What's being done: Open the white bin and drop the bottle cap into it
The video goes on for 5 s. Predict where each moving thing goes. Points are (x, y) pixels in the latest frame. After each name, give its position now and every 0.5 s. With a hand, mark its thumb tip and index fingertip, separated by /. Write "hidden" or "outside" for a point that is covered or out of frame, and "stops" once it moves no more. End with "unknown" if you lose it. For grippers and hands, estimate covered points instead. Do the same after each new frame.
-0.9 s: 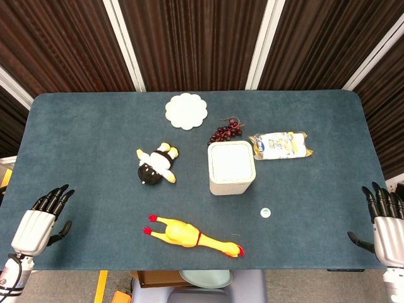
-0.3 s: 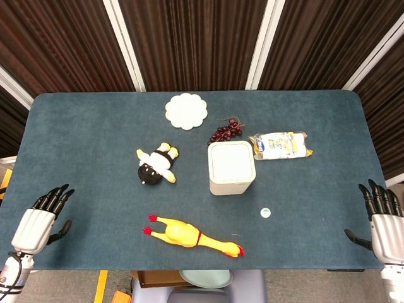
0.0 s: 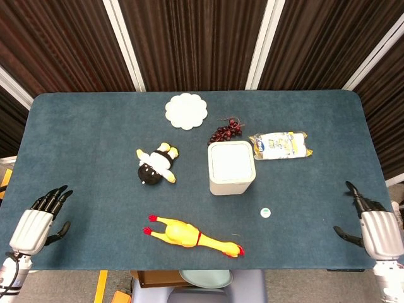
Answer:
left hand: (68, 222)/(72, 191) (62, 223)/(64, 191) (60, 223)/(62, 191) (60, 223)/(62, 191) (59, 223)/(61, 191) (60, 223)/(62, 192) stops
right hand: (335, 227)/(347, 182) (297, 204)/(285, 174) (275, 196)/(263, 168) (263, 194)/(250, 168) (258, 195)/(244, 168) (261, 194)/(247, 167) (291, 190)/(282, 160) (295, 217)/(287, 189) (285, 225)/(278, 200) (276, 225)/(270, 204) (271, 222)/(266, 205)

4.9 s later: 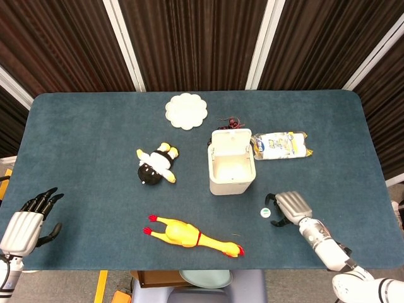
white and green bottle cap: (265, 213) (265, 213) (265, 213) (265, 213) (266, 213) (273, 201) (270, 181) (246, 162) (233, 172) stops
right hand: (271, 222)/(266, 205) (269, 222)/(265, 206) (268, 221)/(265, 206) (268, 220)/(265, 207) (267, 220)/(266, 208) (274, 208)/(274, 196) (270, 188)/(271, 174) (246, 168)/(247, 155) (249, 172)/(245, 132) (303, 198)/(309, 157) (346, 220)/(358, 178)

